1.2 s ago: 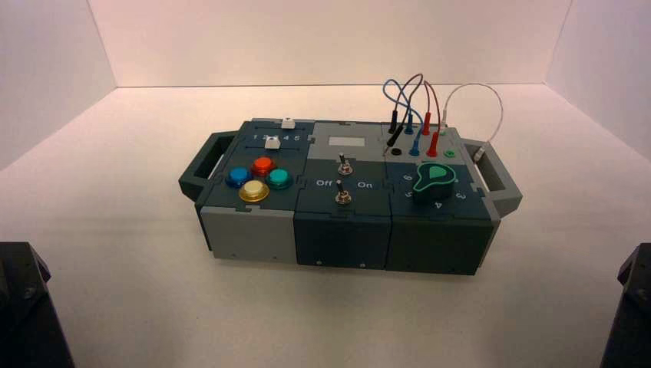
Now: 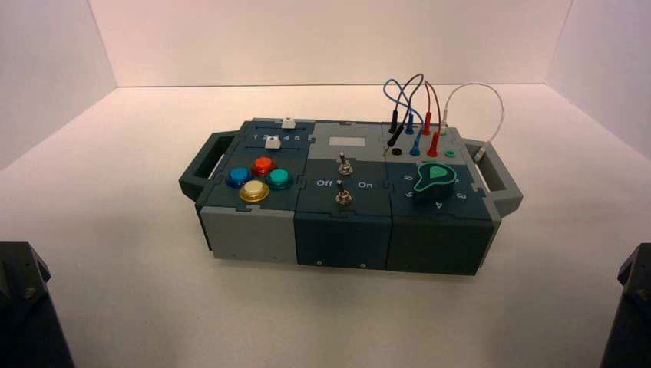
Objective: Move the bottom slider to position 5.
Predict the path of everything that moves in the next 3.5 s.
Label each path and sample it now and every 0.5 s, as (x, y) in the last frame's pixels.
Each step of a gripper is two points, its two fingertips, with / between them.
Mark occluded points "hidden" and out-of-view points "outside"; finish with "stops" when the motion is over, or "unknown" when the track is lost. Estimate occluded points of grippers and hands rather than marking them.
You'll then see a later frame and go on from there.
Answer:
white slider knob: (273, 143) (273, 143) (273, 143) (273, 143) (273, 143) (276, 143) (283, 143) (293, 143)
robot's left gripper: outside outside (158, 61)/(158, 61) (210, 73)/(210, 73) (237, 123)/(237, 123) (260, 140)/(260, 140) (280, 139)/(280, 139) (288, 142)/(288, 142)
robot's right gripper: outside outside (454, 21)/(454, 21) (443, 45)/(443, 45) (438, 44)/(439, 44) (438, 42)/(438, 42) stops

